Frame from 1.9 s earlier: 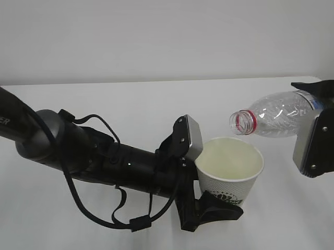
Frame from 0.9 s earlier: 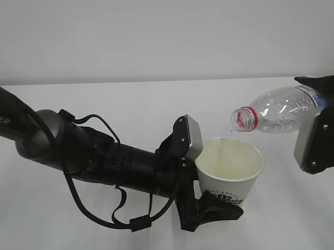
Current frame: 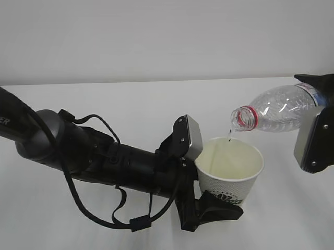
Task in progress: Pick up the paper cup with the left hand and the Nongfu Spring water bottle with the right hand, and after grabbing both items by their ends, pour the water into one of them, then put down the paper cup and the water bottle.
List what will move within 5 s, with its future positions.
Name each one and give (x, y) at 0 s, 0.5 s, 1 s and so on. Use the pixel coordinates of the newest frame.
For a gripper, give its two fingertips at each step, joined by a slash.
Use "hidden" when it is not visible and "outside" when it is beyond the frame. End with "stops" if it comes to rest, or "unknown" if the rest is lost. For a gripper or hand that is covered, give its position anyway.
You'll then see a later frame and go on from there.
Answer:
clear water bottle with red label: (302, 106) (302, 106) (302, 105) (302, 104) (302, 104) (302, 104) (302, 103) (303, 102) (303, 99) stops
robot's right gripper: (291, 107)/(299, 78) (291, 107)/(299, 78) (291, 105)/(299, 76) (291, 104)/(299, 75) (292, 104)/(299, 75) (292, 104)/(299, 75) (292, 104)/(299, 74) (293, 103)/(301, 73) (293, 100)/(301, 71) stops

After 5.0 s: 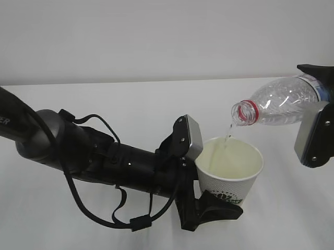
robot's right gripper: (293, 98)/(302, 68) (293, 96)/(302, 67) (294, 96)/(302, 66) (294, 96)/(302, 66) (294, 95)/(302, 66) (294, 95)/(302, 65) (294, 95)/(302, 65) (295, 93)/(303, 64) (296, 93)/(305, 64) stops

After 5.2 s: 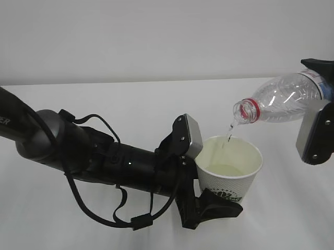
clear water bottle with red label: (304, 94) (304, 94) (304, 94) (304, 93) (305, 92) (305, 92) (305, 90) (305, 90) (305, 89) (306, 88) (310, 84)
robot's right gripper: (298, 92)/(306, 63) (298, 92)/(306, 63) (298, 92)/(306, 63) (299, 91)/(306, 62) (299, 91)/(307, 61) (299, 89)/(307, 60) (299, 87)/(308, 58) (299, 87)/(308, 57) (299, 87)/(308, 57) (300, 87)/(309, 57) (301, 86)/(314, 56)

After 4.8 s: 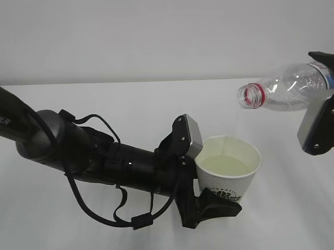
clear water bottle with red label: (308, 85) (313, 80) (316, 71) (325, 62) (333, 72) (329, 94) (326, 116) (316, 116) (299, 107) (289, 104) (282, 105)
robot's right gripper: (301, 86)/(313, 56) (299, 85)/(317, 56) (297, 82)/(321, 56) (297, 68)/(327, 50) (306, 78)/outside (307, 97)/outside (300, 119)/(328, 113) (288, 125)/(314, 121) (274, 114)/(298, 111) (262, 111)/(284, 108) (260, 113)/(282, 110)

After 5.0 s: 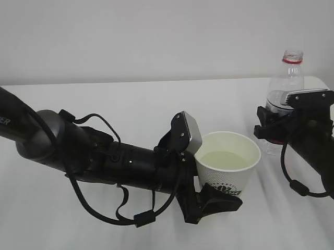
white paper cup: (227, 167) (227, 167) (227, 167) (227, 167) (226, 162) (223, 153) (218, 144) (204, 132) (190, 121) (156, 109) (125, 101)
robot's left gripper: (227, 177)/(238, 203) (227, 177)/(238, 203) (227, 177)/(238, 203) (227, 177)/(238, 203) (226, 176)/(238, 201) (224, 164)/(239, 185) (223, 152)/(239, 172) (210, 131)/(226, 149) (198, 131)/(214, 150) (160, 115)/(176, 128) (132, 110)/(149, 120)
robot's right gripper: (260, 113)/(282, 110) (258, 113)/(284, 110) (258, 112)/(284, 108) (259, 116)/(289, 112) (268, 120)/(299, 114) (290, 130)/(324, 124) (298, 141)/(332, 135) (301, 136)/outside stops

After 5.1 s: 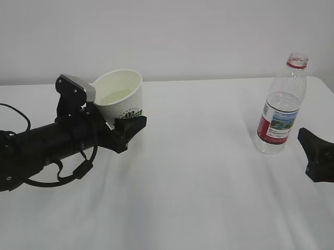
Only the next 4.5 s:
white paper cup: (118, 100) (91, 102) (77, 106) (68, 111) (61, 114) (60, 116) (59, 117) (59, 116) (59, 120) (62, 126)
robot's left gripper: (125, 110)/(143, 120) (95, 114)/(116, 120) (67, 117)/(91, 119) (60, 121)/(84, 122) (61, 127)/(84, 129) (59, 129)/(83, 131) (59, 129)/(82, 131) (59, 130)/(82, 130) (60, 135)/(83, 134) (62, 139)/(85, 139)

